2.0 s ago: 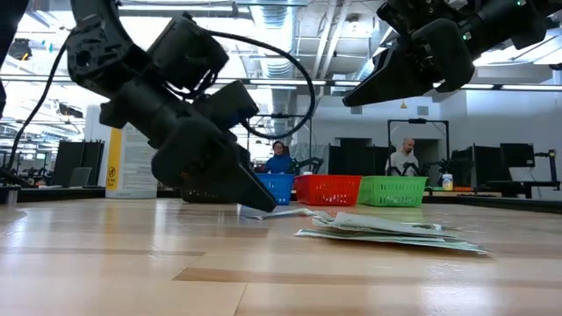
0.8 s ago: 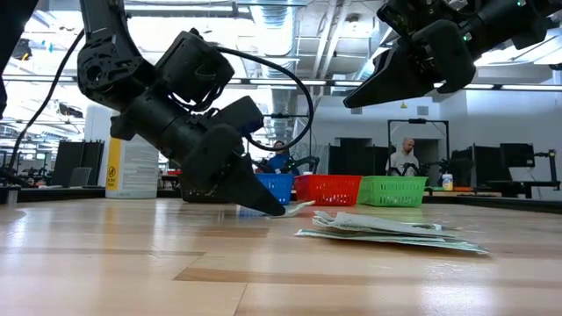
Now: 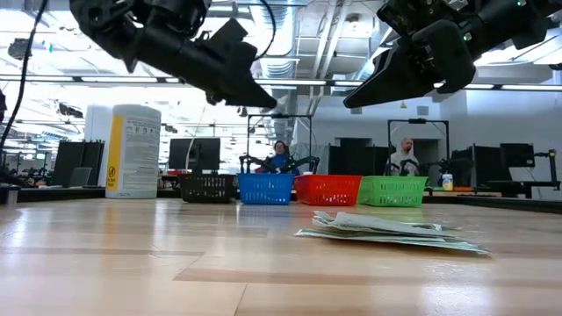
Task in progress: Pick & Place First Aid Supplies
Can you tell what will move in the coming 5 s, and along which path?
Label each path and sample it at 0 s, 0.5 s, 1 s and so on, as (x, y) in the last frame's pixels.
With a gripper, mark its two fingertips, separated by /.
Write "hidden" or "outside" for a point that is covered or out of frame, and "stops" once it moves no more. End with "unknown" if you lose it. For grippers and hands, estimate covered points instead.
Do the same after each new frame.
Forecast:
small wrapped bandage: (402, 224) (402, 224) (402, 224) (402, 224) (402, 224) (402, 224) (402, 224) (402, 224) (402, 224) (399, 222) (386, 218)
robot's left gripper: (274, 107)/(274, 107) (260, 119)/(260, 119) (263, 144)/(264, 144) (260, 145)/(266, 145) (281, 139)/(285, 135) (294, 126)/(295, 121) stops
robot's right gripper: (348, 105)/(346, 104) (348, 105)/(346, 104) (347, 106)/(345, 106) (347, 106)/(345, 106) (412, 132)/(400, 136) (422, 130)/(410, 134) (425, 179)/(412, 180) (429, 222)/(407, 217) (439, 229)/(406, 221) (429, 254)/(417, 248) (418, 243)/(413, 241)

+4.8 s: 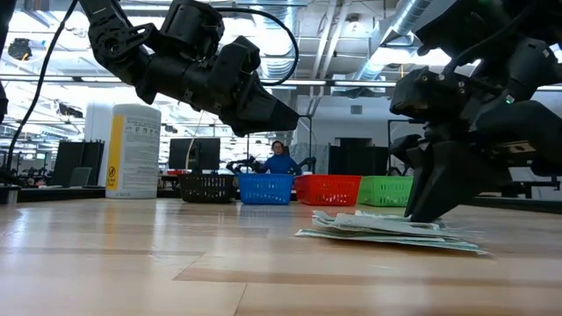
small wrapped bandage: (395, 219) (371, 217) (337, 173) (315, 136) (313, 135) (313, 133) (305, 140) (296, 148) (287, 155) (272, 156) (258, 157)
robot's left gripper: (294, 126)/(295, 119) (294, 127)/(296, 118) (291, 131)/(296, 120) (290, 132)/(296, 122) (291, 131)/(295, 124) (292, 129)/(292, 129) (291, 131)/(291, 131) (287, 136)/(287, 136) (270, 145)/(270, 145) (251, 122)/(251, 122) (237, 153)/(237, 153)
robot's right gripper: (422, 245)/(417, 243) (395, 225)/(391, 222) (347, 171)/(346, 168) (324, 139)/(324, 136) (320, 138)/(321, 135) (320, 137)/(320, 134) (318, 142)/(318, 133) (314, 149)/(317, 138) (314, 149)/(317, 138) (314, 149)/(317, 138) (304, 143)/(311, 134)

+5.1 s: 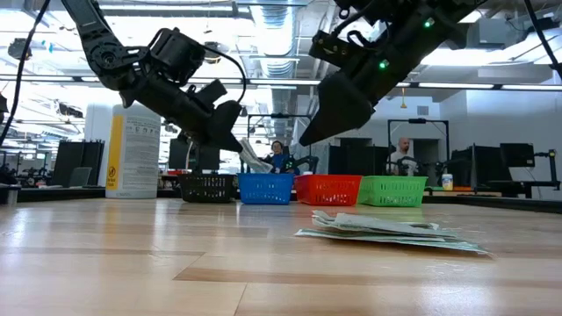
wide wrapped tan bandage: (360, 221) (360, 221) (360, 221) (360, 221) (360, 221) (358, 222) (352, 223) (341, 196) (328, 154) (315, 124) (295, 100)
robot's left gripper: (239, 150)/(239, 150) (241, 146)/(244, 146) (241, 146)/(249, 144) (254, 142)/(259, 137) (260, 120)/(264, 112) (260, 116)/(265, 107) (260, 116)/(264, 106) (260, 116)/(264, 106) (260, 116)/(264, 105) (260, 111)/(263, 99) (259, 111)/(264, 100)
robot's right gripper: (303, 142)/(311, 135) (302, 145)/(308, 140) (306, 160)/(309, 154) (329, 157)/(310, 159) (329, 177)/(303, 176) (334, 245)/(315, 243) (323, 231)/(321, 230) (312, 179)/(312, 179) (305, 118)/(305, 118) (289, 101)/(289, 101) (278, 60)/(279, 60)

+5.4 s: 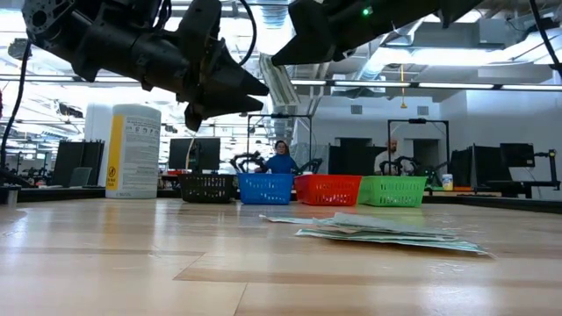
wide wrapped tan bandage: (278, 81) (272, 86) (274, 89) (274, 90) (273, 91) (264, 111) (268, 128) (270, 157) hidden hidden hidden
robot's left gripper: (262, 106)/(266, 94) (265, 107)/(270, 97) (267, 103)/(267, 103) (267, 103)/(267, 103) (266, 105)/(266, 105) (260, 122)/(260, 122) (261, 133)/(261, 133) (264, 166)/(264, 165) (262, 158)/(267, 156) (273, 158)/(279, 153) (285, 150)/(289, 144)
robot's right gripper: (276, 61)/(276, 61) (271, 61)/(271, 61) (272, 64)/(272, 64) (273, 73)/(276, 72) (288, 92)/(300, 82) (300, 101)/(311, 87) (294, 114)/(303, 103) (293, 113)/(302, 103) (293, 114)/(303, 103) (301, 140)/(300, 131) (324, 120)/(302, 125)

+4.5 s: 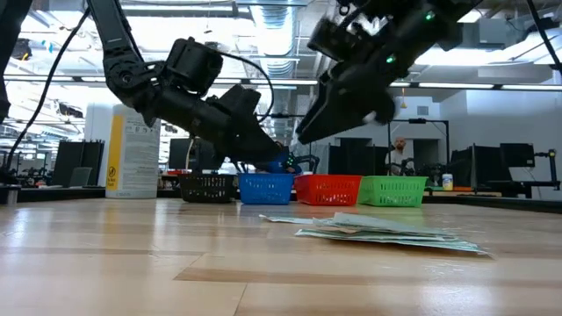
thin white wrapped bandage: (293, 219) (293, 219) (293, 219) (288, 215) (295, 205) (311, 183) (317, 148) (316, 129) (311, 117) (308, 111) (306, 114)
robot's left gripper: (273, 158)/(279, 153) (285, 150)/(289, 144) (286, 145)/(291, 139) (285, 146)/(290, 139) (285, 146)/(290, 139) (283, 151)/(288, 145) (284, 140)/(291, 129) (290, 114)/(297, 100) (289, 114)/(296, 101) (289, 113)/(296, 101) (294, 106)/(294, 106)
robot's right gripper: (301, 140)/(300, 131) (324, 120)/(302, 125) (321, 223)/(304, 213) (315, 238)/(310, 234) (314, 232)/(313, 232) (336, 179)/(336, 179) (335, 137)/(335, 137) (330, 133)/(330, 133) (322, 114)/(322, 114) (315, 111)/(315, 111) (315, 111)/(315, 111)

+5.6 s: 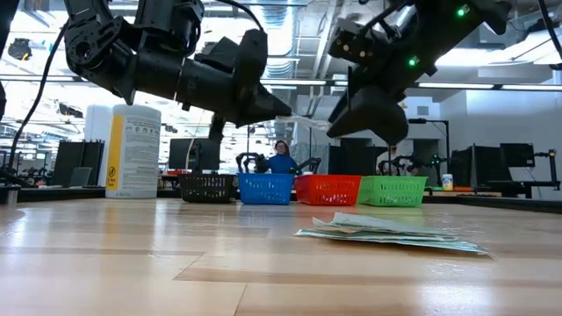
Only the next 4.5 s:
stack of flat dressing packets: (391, 234) (391, 234) (391, 234) (391, 234) (391, 234) (386, 234) (378, 231) (373, 231) (366, 231) (356, 230)
robot's left gripper: (290, 111)/(290, 111) (264, 130)/(265, 130) (254, 139)/(257, 138) (260, 147)/(266, 145) (273, 141)/(279, 138) (289, 104)/(294, 96) (297, 84)/(302, 75) stops
robot's right gripper: (329, 133)/(330, 121) (338, 157)/(344, 143) (345, 171)/(349, 159) (359, 187)/(353, 176) (405, 177)/(366, 173) (442, 249)/(394, 220) (440, 267)/(407, 246) (424, 260)/(423, 260) (432, 264)/(421, 259) (430, 276)/(401, 257)

